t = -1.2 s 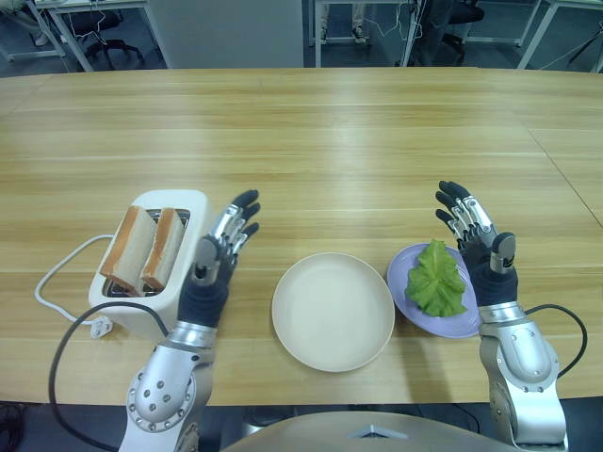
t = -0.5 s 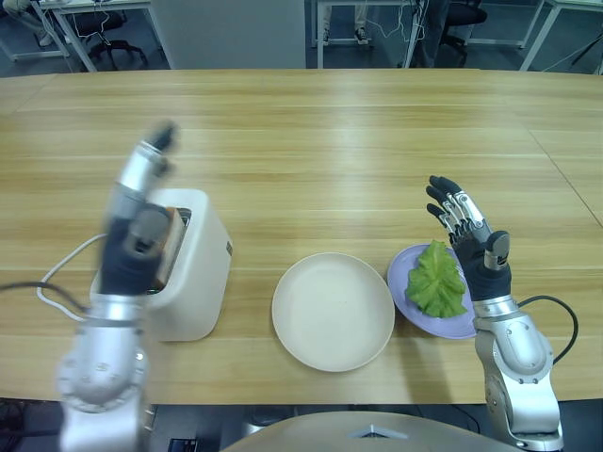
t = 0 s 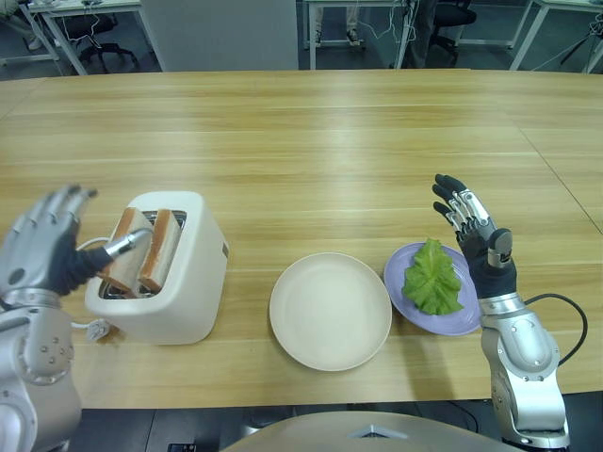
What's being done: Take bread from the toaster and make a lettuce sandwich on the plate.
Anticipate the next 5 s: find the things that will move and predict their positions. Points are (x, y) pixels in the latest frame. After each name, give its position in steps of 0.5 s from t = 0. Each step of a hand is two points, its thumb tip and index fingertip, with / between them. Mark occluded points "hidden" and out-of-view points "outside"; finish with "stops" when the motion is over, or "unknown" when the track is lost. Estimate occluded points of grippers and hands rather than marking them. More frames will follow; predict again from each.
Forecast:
slice of white bread: (126, 252) (129, 253) (131, 240) (113, 180) (177, 155) (319, 247) (335, 286) (343, 309) stops
slice of white bread: (160, 250) (162, 251) (171, 248) (174, 247) (166, 250) (161, 252) (164, 250) (166, 249) stops
green lettuce leaf: (432, 279) (432, 280) (436, 283) (438, 283) (432, 278) (418, 272) (395, 263) (371, 268) (343, 292) (334, 295) (331, 292)
left robot hand: (149, 232)/(95, 192) (154, 261)/(106, 236) (137, 243)/(107, 230) (97, 188)/(71, 173) (152, 165)/(128, 144) (307, 244)/(294, 218) (328, 284)/(315, 247) (314, 289)/(293, 238) (249, 243)/(207, 170) (220, 243)/(175, 187) (200, 255)/(156, 226)
right robot hand: (503, 232)/(445, 176) (504, 233)/(447, 177) (468, 249)/(435, 181) (448, 276)/(437, 209) (454, 297)/(444, 248) (438, 287)/(426, 247) (423, 267)/(411, 240) (401, 262)/(389, 245) (368, 283)/(356, 267) (363, 306)/(342, 265) (364, 329)/(334, 256)

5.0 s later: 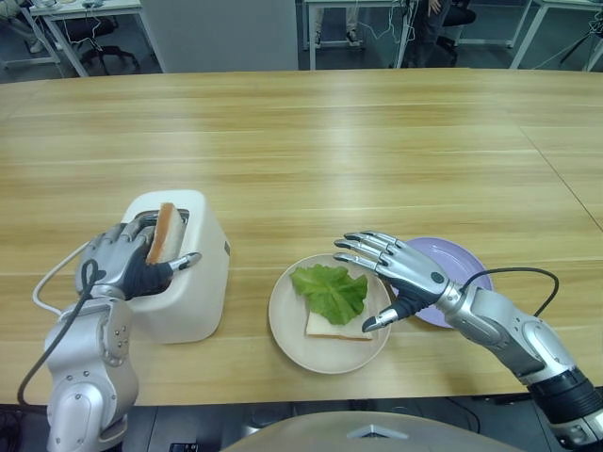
slice of white bread: (340, 309) (341, 309) (341, 309) (342, 309) (345, 311) (345, 312) (343, 311) (341, 300) (339, 287) (337, 273) (333, 238)
slice of white bread: (166, 245) (162, 229) (166, 130) (315, 251) (345, 297) (345, 297) (344, 294) (342, 282) (340, 269) (338, 256) (334, 224)
green lettuce leaf: (331, 292) (333, 292) (333, 292) (333, 292) (336, 294) (339, 292) (339, 288) (339, 277) (338, 265) (337, 252) (332, 222)
beige plate: (331, 314) (332, 314) (332, 314) (332, 314) (335, 316) (337, 315) (337, 311) (336, 298) (334, 284) (332, 269) (328, 235)
left robot hand: (200, 255)/(156, 226) (168, 220)/(145, 197) (153, 118)/(124, 93) (315, 229)/(308, 210) (347, 274)/(343, 259) (347, 264)/(342, 236) (348, 242)/(343, 192) (336, 270)/(335, 225) (321, 310)/(326, 276) (305, 350)/(317, 328) (301, 292)/(309, 274)
right robot hand: (364, 329)/(334, 256) (362, 341)/(331, 261) (376, 354)/(338, 254) (405, 389)/(347, 299) (377, 407)/(324, 334) (354, 392)/(317, 329) (345, 369)/(315, 318) (349, 362)/(326, 322) (356, 360)/(340, 331) (363, 357)/(354, 339) (337, 296)/(331, 279)

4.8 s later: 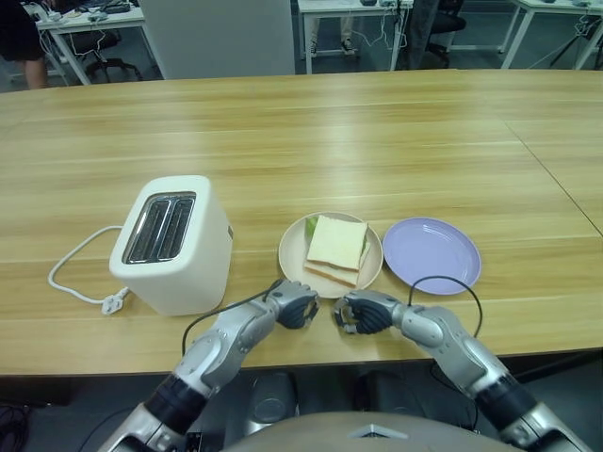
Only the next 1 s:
slice of white bread: (336, 258) (329, 207) (337, 209)
slice of white bread: (337, 243) (330, 196) (338, 195)
green lettuce leaf: (335, 240) (328, 195) (337, 191)
beige plate: (331, 254) (323, 207) (333, 204)
left robot hand: (307, 321)/(317, 301) (293, 249)/(299, 233) (282, 151)/(273, 110)
right robot hand: (345, 328)/(336, 310) (326, 248)/(322, 232) (360, 173)/(357, 131)

